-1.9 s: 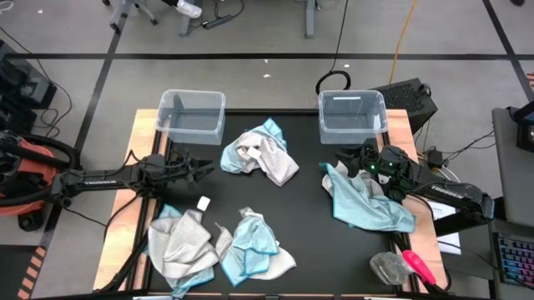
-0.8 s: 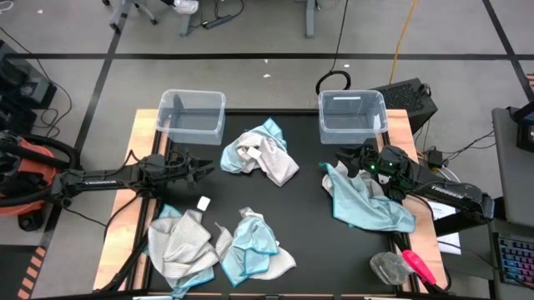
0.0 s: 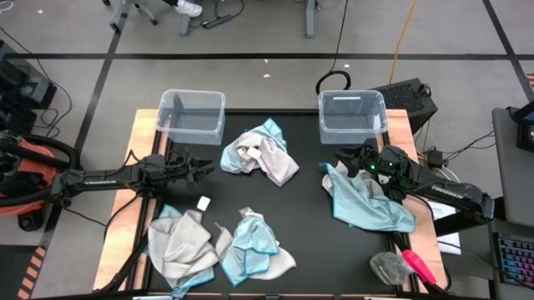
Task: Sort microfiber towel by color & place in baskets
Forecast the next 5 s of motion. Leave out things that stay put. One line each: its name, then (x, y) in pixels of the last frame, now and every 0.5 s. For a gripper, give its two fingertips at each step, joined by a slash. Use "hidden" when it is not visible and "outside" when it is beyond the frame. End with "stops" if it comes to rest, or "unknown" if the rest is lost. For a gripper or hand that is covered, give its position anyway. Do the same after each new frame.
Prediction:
robot's right gripper: (335, 154)/(340, 148) (335, 154)/(340, 148) (335, 153)/(339, 148) (341, 137)/(344, 137) (345, 131)/(345, 133) (344, 124)/(342, 121) (294, 129)/(296, 119) (265, 144)/(267, 133) (258, 147)/(261, 136) (264, 153)/(269, 142) (269, 153)/(272, 146)

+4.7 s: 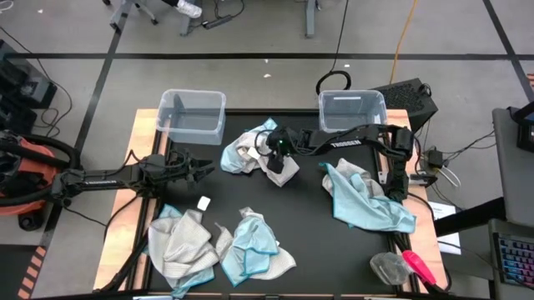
grey microfiber towel: (267, 157) (267, 157) (268, 157) (272, 149) (307, 108) (342, 92) (355, 103) (349, 114) (346, 120) (345, 123) (345, 124)
robot's right gripper: (266, 153)/(270, 143) (269, 153)/(272, 147) (269, 157)/(269, 156) (270, 136)/(270, 136) (325, 75)/(325, 75) (371, 53)/(371, 53) (363, 75)/(363, 75) (350, 92)/(350, 92) (343, 102)/(347, 99) (329, 109)/(337, 100) (305, 128)/(309, 116)

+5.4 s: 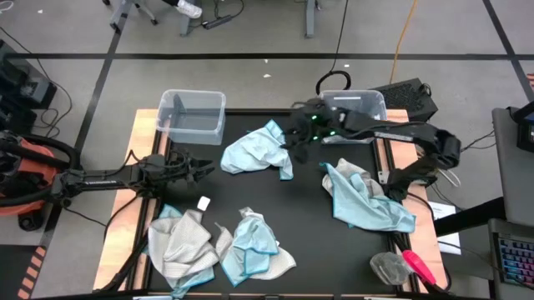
blue microfiber towel: (259, 152) (259, 152) (259, 152) (259, 152) (259, 152) (259, 152) (259, 152) (259, 152) (261, 151) (260, 139) (230, 104)
robot's left gripper: (213, 163)/(215, 170) (213, 163)/(215, 170) (213, 163)/(215, 170) (213, 163)/(215, 170) (210, 152)/(213, 158) (215, 141)/(219, 149) (248, 141)/(252, 150) (261, 143)/(268, 157) (263, 160)/(267, 165) (263, 140)/(264, 141) (224, 98)/(225, 99)
robot's right gripper: (278, 146)/(280, 135) (262, 155)/(266, 140) (262, 157)/(268, 142) (260, 161)/(267, 146) (265, 159)/(272, 144) (272, 153)/(280, 137) (281, 153)/(289, 136) (296, 163)/(301, 145) (299, 165)/(304, 146) (298, 163)/(302, 143) (293, 160)/(298, 140)

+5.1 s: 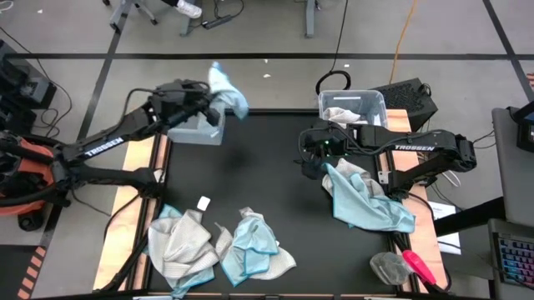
blue microfiber towel: (222, 96) (204, 103) (196, 112) (195, 121) (195, 124) stops
robot's left gripper: (216, 91)/(217, 92) (193, 84)/(194, 84) (189, 107)/(190, 108) (185, 104)/(193, 110) (204, 115)/(210, 121) (220, 144)/(221, 151) (223, 168)/(224, 176) (216, 203)/(214, 213) (188, 242)/(183, 253) (178, 250)/(174, 262) (178, 251)/(177, 263)
robot's right gripper: (292, 160)/(297, 140) (292, 160)/(297, 140) (292, 159)/(297, 140) (290, 159)/(296, 139) (292, 160)/(297, 141) (295, 162)/(299, 143) (299, 169)/(302, 150) (298, 188)/(299, 168) (286, 202)/(288, 183) (286, 207)/(291, 188) (286, 213)/(292, 194)

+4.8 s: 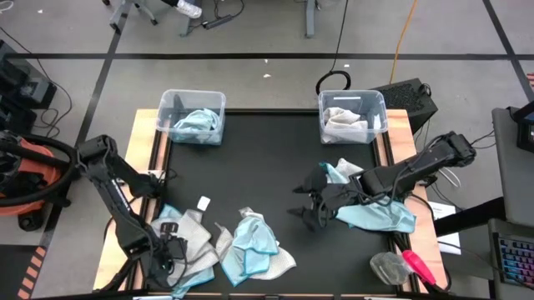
grey microfiber towel: (182, 245) (184, 242) (183, 244) (196, 210) (203, 171) (193, 121) (209, 114) (242, 141) (261, 158) (265, 168) (265, 170)
robot's left gripper: (176, 252)/(173, 264) (181, 252)/(180, 256) (180, 253)/(180, 253) (184, 210)/(185, 210) (191, 158)/(191, 158) (173, 101)/(174, 102) (192, 100)/(192, 100) (235, 129)/(235, 129) (255, 147)/(255, 147) (268, 158)/(268, 159) (274, 164)/(274, 164)
robot's right gripper: (287, 211)/(292, 192) (285, 216)/(291, 197) (285, 216)/(291, 197) (284, 216)/(290, 197) (284, 216)/(289, 196) (286, 215)/(291, 195) (283, 207)/(289, 187) (277, 182)/(286, 160) (278, 168)/(290, 146) (268, 170)/(279, 147) (265, 170)/(275, 149)

